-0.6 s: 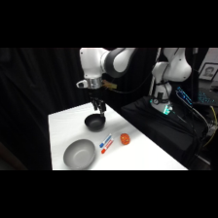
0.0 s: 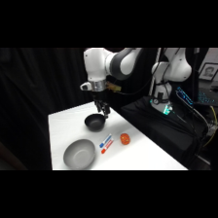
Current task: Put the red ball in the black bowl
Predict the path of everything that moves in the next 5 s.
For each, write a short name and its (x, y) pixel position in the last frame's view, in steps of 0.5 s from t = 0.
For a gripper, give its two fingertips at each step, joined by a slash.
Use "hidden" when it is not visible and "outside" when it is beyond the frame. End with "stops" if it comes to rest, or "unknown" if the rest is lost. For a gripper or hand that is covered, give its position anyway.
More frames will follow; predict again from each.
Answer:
red ball: (125, 139) (125, 139) (125, 139) (125, 139) (125, 139) (125, 139) (124, 138) (123, 137) (121, 131) (113, 121) (103, 112)
black robot gripper: (106, 118)/(99, 112) (114, 124)/(106, 117) (121, 129)/(113, 121) (127, 134)/(118, 126) (129, 140)/(120, 132) (128, 142)/(121, 135) (126, 140)/(122, 136) (124, 138)/(122, 136) (121, 132)/(120, 130) (113, 122)/(112, 120) (103, 113)/(102, 111)

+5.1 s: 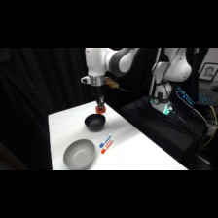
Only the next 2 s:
red ball: (101, 109) (97, 111) (94, 112) (94, 117) (95, 121)
black robot gripper: (101, 110)/(100, 109) (97, 111)/(96, 110) (93, 113)/(93, 111) (93, 114)/(92, 111) (92, 116)/(91, 110)

